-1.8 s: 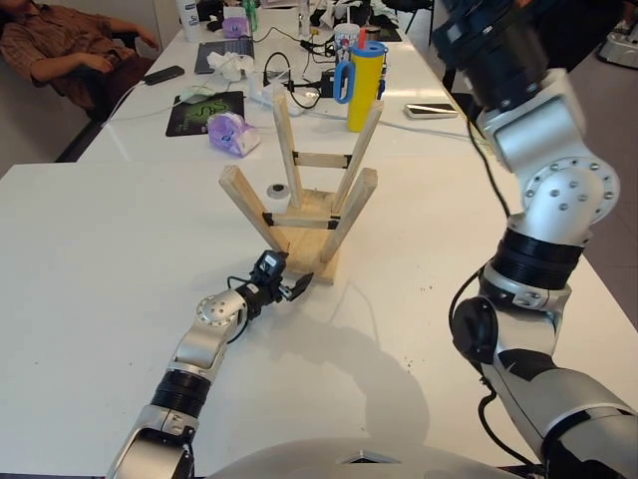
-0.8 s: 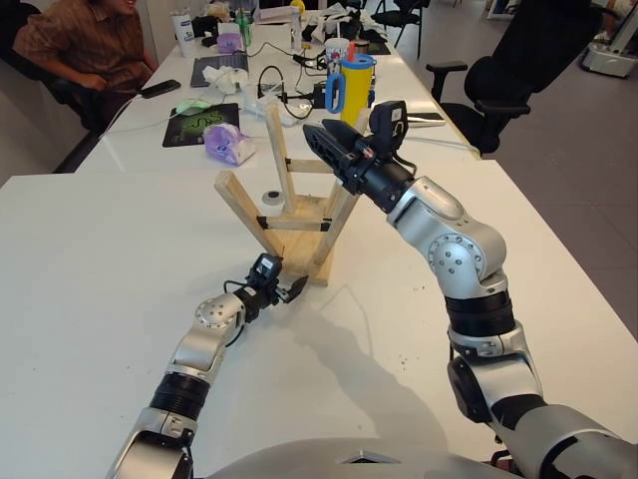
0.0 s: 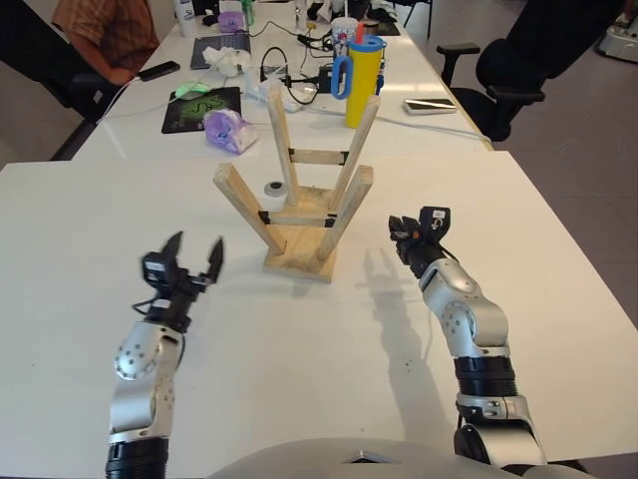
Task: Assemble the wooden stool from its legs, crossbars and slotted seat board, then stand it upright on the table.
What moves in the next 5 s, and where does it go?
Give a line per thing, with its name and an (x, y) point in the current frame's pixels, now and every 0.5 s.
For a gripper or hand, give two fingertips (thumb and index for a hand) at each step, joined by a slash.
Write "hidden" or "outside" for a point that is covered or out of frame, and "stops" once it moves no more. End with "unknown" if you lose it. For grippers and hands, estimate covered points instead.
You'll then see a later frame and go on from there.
wooden stool: (302, 201) (317, 200) (315, 200) (311, 205) (307, 217) (310, 230) (321, 232) (327, 234) (327, 228) (327, 210) (327, 196)
left gripper: (182, 232)/(221, 237) (224, 185)/(258, 215) (227, 198)/(263, 225) (233, 219)/(266, 245) (244, 253)/(267, 282) (247, 272)/(267, 299) (234, 285)/(259, 310) (233, 288)/(260, 313) (245, 278)/(270, 303) (246, 261)/(273, 284) (259, 246)/(287, 270)
right gripper: (391, 217)/(403, 217) (367, 211)/(377, 208) (362, 212)/(371, 208) (348, 214)/(356, 209) (322, 217)/(327, 212) (305, 237)/(309, 232) (354, 266)/(358, 263) (391, 273)/(395, 271) (399, 257)/(403, 255) (400, 237)/(404, 236) (409, 189)/(414, 186)
hand on the left: (128, 72)/(134, 78) (120, 78)/(126, 85) (91, 75)/(97, 82) (83, 71)/(89, 79) (107, 66)/(113, 74) (128, 62)/(133, 70) (127, 63)/(132, 71) (117, 66)/(123, 74) (118, 65)/(124, 73) (141, 57)/(147, 63) (139, 56)/(145, 62)
hand on the right: outside (146, 39)/(153, 43) (121, 37)/(130, 41) (107, 36)/(117, 40) outside outside outside outside (114, 37)/(121, 41) outside outside

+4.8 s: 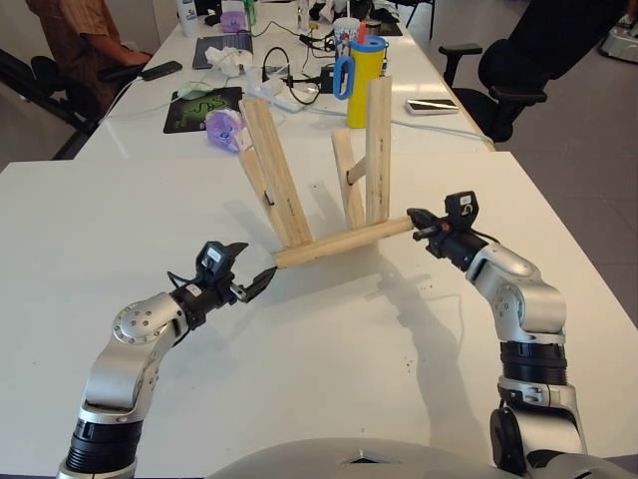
wooden stool: (325, 195) (330, 199) (334, 203) (334, 202) (332, 186) (313, 156) (287, 143) (278, 142) (269, 140) (264, 134) (260, 129)
left gripper: (248, 243)/(277, 266) (274, 250)/(302, 276) (298, 254)/(324, 283) (309, 254)/(329, 274) (309, 235)/(324, 241) (273, 169)/(285, 169) (208, 120)/(221, 125) (176, 122)/(195, 144) (156, 131)/(181, 166) (191, 171)/(216, 201) (220, 199)/(246, 223)
right gripper: (407, 211)/(412, 209) (412, 156)/(418, 153) (428, 114)/(435, 111) (472, 124)/(478, 121) (466, 133)/(472, 130) (464, 140)/(469, 137) (460, 140)/(465, 138) (447, 141)/(452, 139) (434, 143)/(439, 141) (423, 149)/(428, 147) (410, 157)/(415, 154)
hand on the left: (144, 55)/(151, 60) (131, 59)/(137, 66) (126, 60)/(131, 68) (142, 51)/(148, 57) (137, 52)/(143, 60) (127, 61)/(133, 69) (122, 61)/(128, 70) (129, 52)/(135, 59) (136, 45)/(141, 51) (143, 49)/(149, 54) (151, 55)/(157, 59)

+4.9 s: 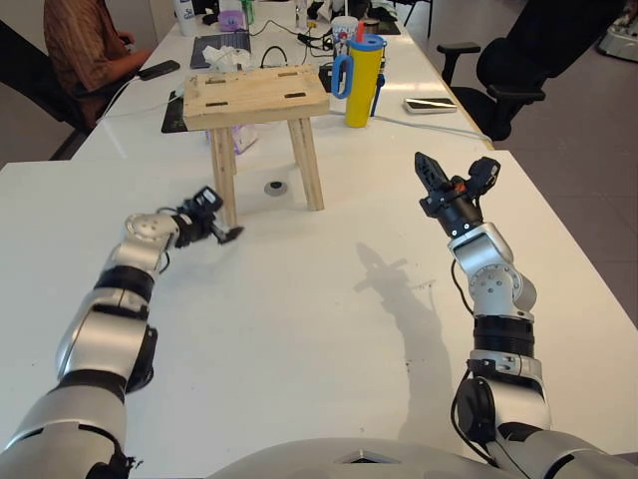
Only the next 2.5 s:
left gripper: (218, 203)/(243, 229) (225, 184)/(257, 201) (233, 165)/(270, 174) (240, 152)/(283, 155) (246, 164)/(290, 168) (250, 172)/(294, 176)
right gripper: (415, 155)/(420, 152) (390, 165)/(395, 162) (366, 175)/(371, 172) (346, 182)/(351, 180) stops
hand on the left: (149, 52)/(155, 57) (161, 66)/(169, 66) (173, 80)/(184, 75) (183, 91)/(196, 82) stops

